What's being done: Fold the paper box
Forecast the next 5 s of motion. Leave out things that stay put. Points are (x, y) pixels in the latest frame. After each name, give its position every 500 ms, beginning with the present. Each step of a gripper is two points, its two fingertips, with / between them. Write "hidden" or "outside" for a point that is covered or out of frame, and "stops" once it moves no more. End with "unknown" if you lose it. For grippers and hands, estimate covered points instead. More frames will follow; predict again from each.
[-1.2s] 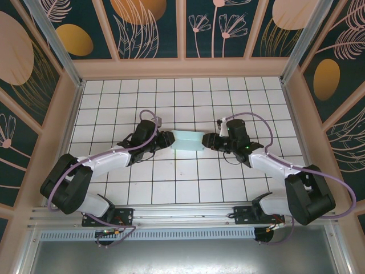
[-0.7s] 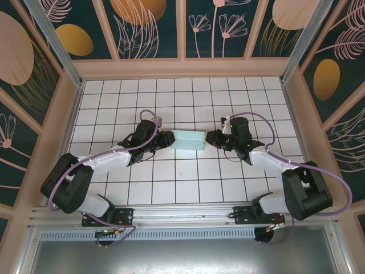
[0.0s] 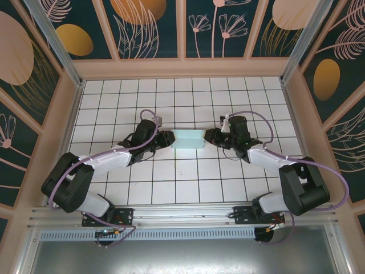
robot's left gripper: (170, 139)/(174, 137) (170, 138)/(174, 137) (166, 138)/(176, 135) (166, 136)/(170, 134) (169, 133)/(170, 132) (161, 116)/(177, 113) (143, 118)/(159, 114) (143, 119)/(159, 116) (143, 122)/(160, 118) (141, 124)/(156, 118) (139, 127)/(154, 120)
robot's right gripper: (204, 135)/(206, 136) (194, 132)/(204, 134) (195, 130)/(202, 132) (195, 130)/(202, 132) (194, 130)/(205, 131) (194, 125)/(210, 113) (183, 136)/(187, 119) (176, 135)/(178, 124) (178, 133)/(179, 126) (176, 124)/(178, 116) (172, 124)/(173, 116)

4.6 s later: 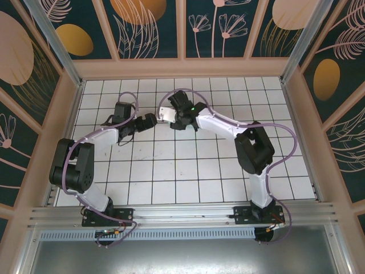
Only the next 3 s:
robot's left gripper: (139, 126)/(154, 120) (139, 127)/(154, 120) (127, 116)/(144, 112) (103, 124)/(124, 122) (96, 126)/(116, 122) (97, 125)/(117, 121) unknown
robot's right gripper: (174, 123)/(175, 116) (171, 128)/(174, 114) (175, 124)/(185, 105) (228, 113)/(248, 110) (248, 116)/(268, 118) (245, 125)/(264, 127) unknown

